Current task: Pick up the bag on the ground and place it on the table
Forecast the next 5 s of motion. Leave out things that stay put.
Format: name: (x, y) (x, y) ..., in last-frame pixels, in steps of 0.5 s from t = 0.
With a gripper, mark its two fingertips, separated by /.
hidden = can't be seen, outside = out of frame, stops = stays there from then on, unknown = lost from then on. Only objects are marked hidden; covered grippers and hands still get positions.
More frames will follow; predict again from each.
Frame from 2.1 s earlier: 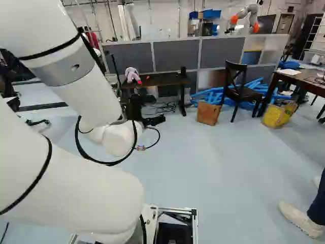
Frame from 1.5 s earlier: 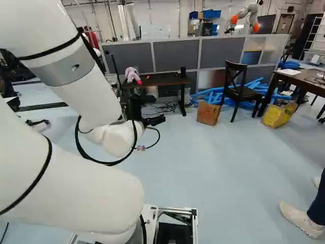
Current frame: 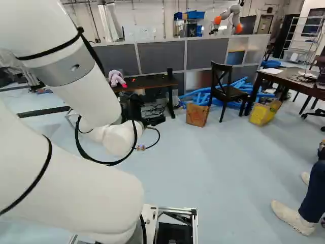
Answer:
brown paper bag with red logo: (197, 115) (191, 116) (189, 119) (189, 122) (187, 125) (185, 129) (183, 133) (181, 138) (178, 143) (174, 149) (175, 158)

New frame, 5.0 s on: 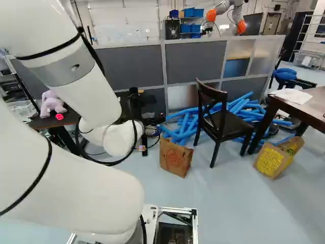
brown paper bag with red logo: (175, 158) (174, 166) stops
black two-finger gripper: (127, 120)/(164, 118) (127, 120)/(164, 118) (129, 118)/(165, 116) (133, 116)/(166, 115) (138, 115)/(169, 115) (144, 117)/(172, 118) (149, 120)/(175, 122) (152, 124)/(177, 126) (154, 128)/(178, 129) (156, 133)/(179, 133) (155, 139)/(178, 136)

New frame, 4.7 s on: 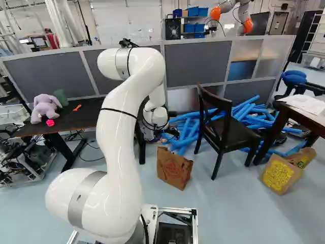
black two-finger gripper: (155, 135)/(179, 134) (155, 141)/(178, 138) (156, 147)/(178, 140) (158, 152)/(176, 142) (159, 156)/(176, 145) (160, 159)/(175, 147) (162, 161)/(176, 150) (163, 163)/(175, 152) (164, 165)/(174, 154) (166, 165)/(172, 158) (167, 164)/(172, 159)

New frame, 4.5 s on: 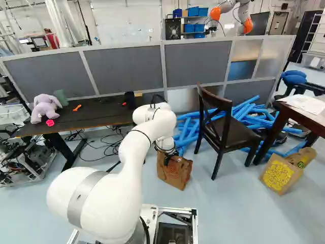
brown paper bag with red logo: (174, 168) (174, 168) (175, 169) (175, 169) (173, 172) (171, 175) (170, 178) (169, 182) (167, 184) stops
black two-finger gripper: (166, 165)/(172, 158) (167, 164)/(172, 159) (168, 163)/(171, 160) (170, 162)/(171, 161) (168, 164)/(169, 163) (166, 166)/(167, 165) (164, 169)/(165, 167) (162, 172)/(164, 170) (160, 173)/(162, 172) stops

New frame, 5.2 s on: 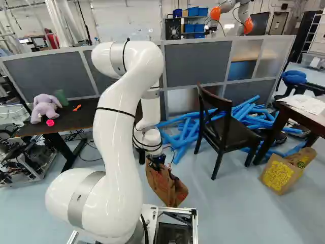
brown paper bag with red logo: (166, 182) (165, 182) (164, 182) (164, 181) (164, 180) (165, 179) (166, 177) (167, 173) (167, 166) (164, 158) (158, 151)
black two-finger gripper: (158, 171)/(160, 170) (157, 171)/(159, 169) (156, 170)/(158, 168) (154, 169)/(156, 167) (154, 167)/(156, 166) (154, 165)/(156, 163) (155, 161)/(157, 160) (157, 155)/(159, 153) (157, 147)/(159, 145) (153, 139)/(155, 137) (147, 132)/(150, 131)

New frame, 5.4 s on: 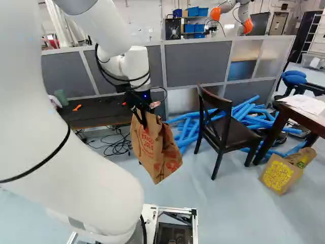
brown paper bag with red logo: (155, 146) (154, 139) (152, 131) (150, 127) stops
black two-finger gripper: (144, 128)/(146, 126) (142, 120)/(144, 119) (140, 113)/(142, 111) (138, 108)/(140, 106) stops

